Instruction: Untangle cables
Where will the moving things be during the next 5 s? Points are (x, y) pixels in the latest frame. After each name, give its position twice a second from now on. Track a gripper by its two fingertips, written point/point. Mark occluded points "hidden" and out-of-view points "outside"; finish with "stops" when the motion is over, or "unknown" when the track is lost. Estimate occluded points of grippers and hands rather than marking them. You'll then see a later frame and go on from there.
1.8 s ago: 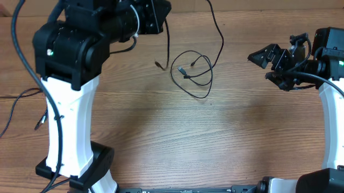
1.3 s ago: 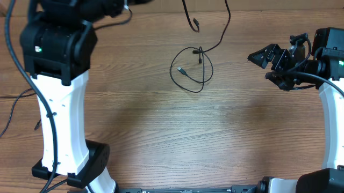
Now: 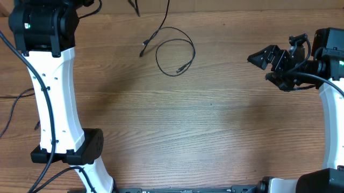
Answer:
thick black cable: (150, 15) (166, 16) (177, 17) (182, 16) (169, 16) (131, 24) (91, 33) (65, 42) (40, 63) (42, 69) (42, 70)
thin black USB cable: (173, 51) (178, 52) (181, 54) (180, 55) (181, 55) (182, 56) (185, 54) stops
robot's left gripper: outside outside outside outside outside outside outside (23, 12)/(23, 12) outside outside (19, 26)/(37, 11)
robot's right gripper: (249, 60)/(265, 75) (244, 57)/(261, 69) (206, 53)/(227, 43) (183, 46)/(189, 40) (182, 62)/(183, 62) (189, 67)/(203, 59) (193, 63)/(207, 59) (193, 67)/(206, 65) stops

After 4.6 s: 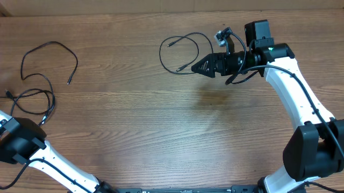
thick black cable: (42, 70) (42, 70) (42, 70) (42, 70) (42, 70) (42, 70) (42, 70) (44, 68) (47, 65) (49, 54) (54, 57)
robot's left gripper: outside (35, 22)/(58, 11) (53, 49)/(82, 37) (44, 76)/(73, 64) (44, 89)/(69, 76) (43, 92)/(65, 78) (50, 92)/(58, 87) (53, 87)/(53, 87) (46, 76)/(46, 76) (22, 38)/(22, 38) (48, 46)/(49, 45)

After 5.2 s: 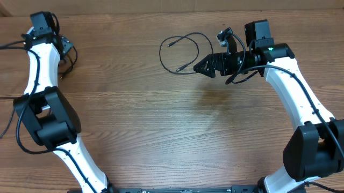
thin black USB cable: (185, 54) (185, 54) (185, 54) (185, 54) (185, 54) (183, 53) (177, 53) (167, 53) (157, 53) stops
robot's left gripper: (49, 62)/(62, 46) (56, 46)/(74, 29) (57, 8)/(86, 1) (119, 42)/(146, 46) (133, 48)/(159, 55) (132, 57)/(158, 63) (132, 58)/(158, 63) (136, 61)/(162, 66) (135, 59)/(162, 64) (105, 56)/(140, 61) (99, 63)/(136, 68)
robot's right gripper: (196, 68)/(211, 66) (196, 68)/(211, 66) (196, 69)/(212, 68) (202, 63)/(222, 67) (206, 51)/(225, 59) (198, 47)/(214, 55) (167, 57)/(184, 62) (145, 66)/(162, 69) (174, 66)/(193, 71) (206, 55)/(233, 58) (212, 54)/(241, 58)

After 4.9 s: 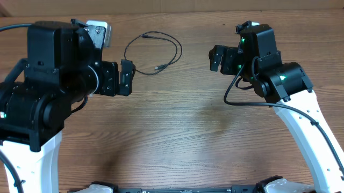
robot's left gripper: (99, 63)/(136, 69) (100, 64)/(136, 69) (100, 64)/(136, 69) (100, 64)/(136, 69) (95, 66)/(133, 71) (93, 58)/(131, 62) (104, 59)/(138, 63) (103, 70)/(136, 76) (96, 88)/(128, 94) (96, 97)/(127, 102) (100, 103)/(129, 106)

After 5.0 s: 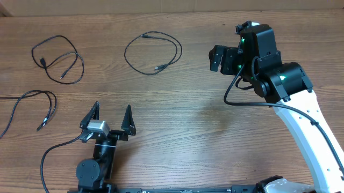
robot's left gripper: (100, 103)/(129, 106) (100, 113)/(128, 114) stops
robot's right gripper: (212, 54)/(241, 58) (212, 54)/(241, 58) (212, 54)/(241, 58) (212, 54)/(241, 58) (212, 54)/(242, 58) (225, 55)/(256, 59) (231, 70)/(260, 73) (231, 92)/(256, 93) (234, 101)/(258, 100) (236, 107)/(259, 105) (239, 109)/(262, 108)

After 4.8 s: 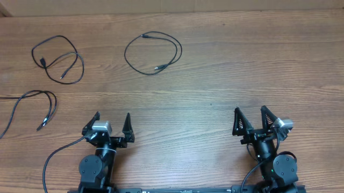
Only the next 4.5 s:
robot's right gripper: (238, 109)/(262, 107) (241, 108)/(265, 108) (246, 108)/(271, 107) (245, 108)/(271, 107) (258, 105)/(285, 109) stops

